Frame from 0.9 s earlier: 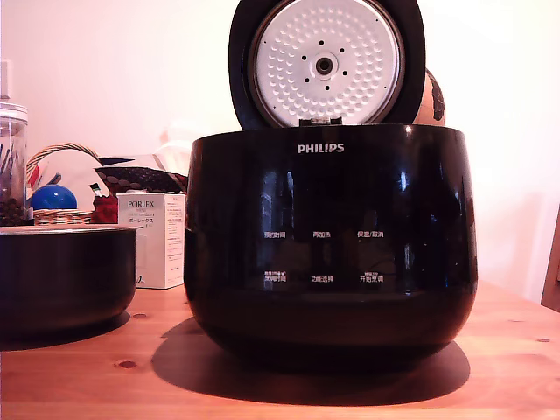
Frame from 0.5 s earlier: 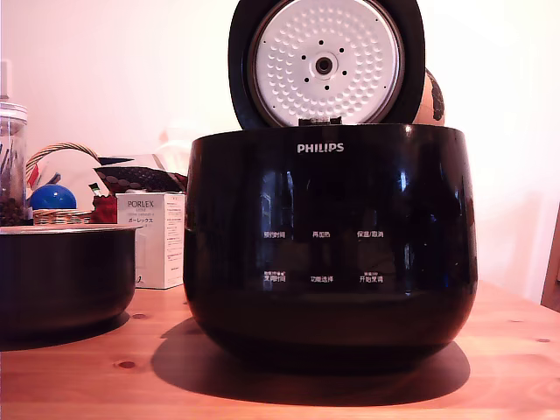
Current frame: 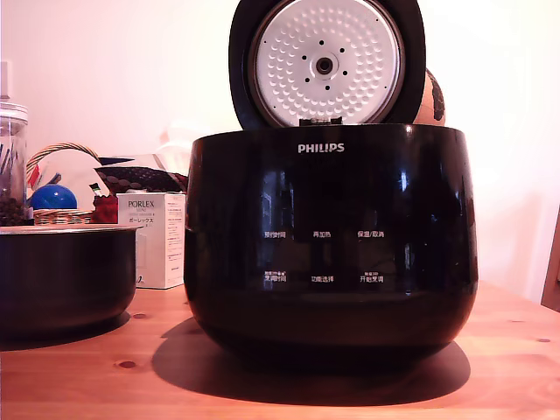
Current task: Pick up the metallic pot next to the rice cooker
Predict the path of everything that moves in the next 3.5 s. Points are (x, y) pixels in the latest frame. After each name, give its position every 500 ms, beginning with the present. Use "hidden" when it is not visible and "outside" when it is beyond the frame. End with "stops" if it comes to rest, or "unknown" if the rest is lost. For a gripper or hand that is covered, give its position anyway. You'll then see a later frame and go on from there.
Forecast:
dark metallic pot: (56, 282) (56, 282) (56, 282) (56, 282) (54, 281) (50, 280) (45, 247) (38, 193)

